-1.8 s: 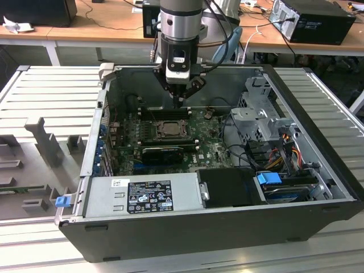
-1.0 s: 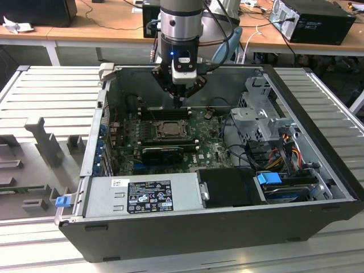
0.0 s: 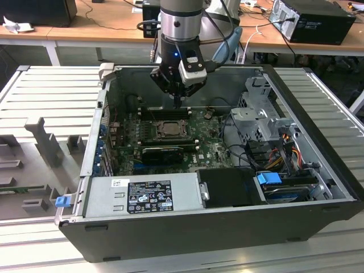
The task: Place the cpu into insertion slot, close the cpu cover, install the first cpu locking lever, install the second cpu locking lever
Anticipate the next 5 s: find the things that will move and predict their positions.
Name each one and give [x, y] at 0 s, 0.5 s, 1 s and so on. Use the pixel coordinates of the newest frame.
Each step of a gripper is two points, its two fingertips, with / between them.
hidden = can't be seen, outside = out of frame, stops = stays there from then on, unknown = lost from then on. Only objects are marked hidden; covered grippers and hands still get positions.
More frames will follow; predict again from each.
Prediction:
gripper: [177, 107]/[177, 107] [177, 107]/[177, 107] [177, 107]/[177, 107] [177, 107]/[177, 107] [177, 107]/[177, 107] [177, 107]/[177, 107] [175, 107]/[174, 107] [168, 108]/[168, 108] [168, 109]/[168, 109] [163, 109]/[163, 109] [152, 111]/[152, 111]

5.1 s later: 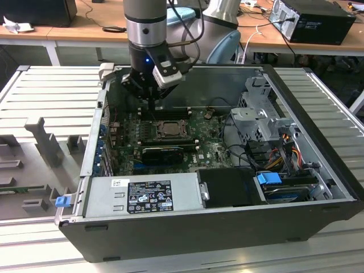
gripper: [152, 111]/[152, 111] [151, 111]/[151, 111] [145, 113]/[145, 113] [142, 113]/[142, 113] [142, 112]/[142, 112] [142, 109]/[142, 109] [142, 107]/[142, 107] [142, 108]/[142, 108] [145, 107]/[145, 107] [149, 107]/[149, 107] [152, 107]/[151, 107]

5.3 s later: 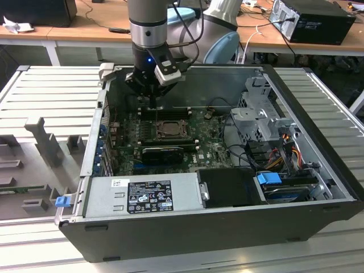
metal CPU locking lever: [157, 113] [160, 113] [164, 114] [167, 115] stops
gripper: [153, 107]/[153, 107] [155, 107]/[155, 107] [158, 107]/[158, 107] [162, 108]/[161, 108] [163, 107]/[163, 107] [163, 108]/[163, 108] [163, 109]/[163, 109] [164, 109]/[164, 109] stops

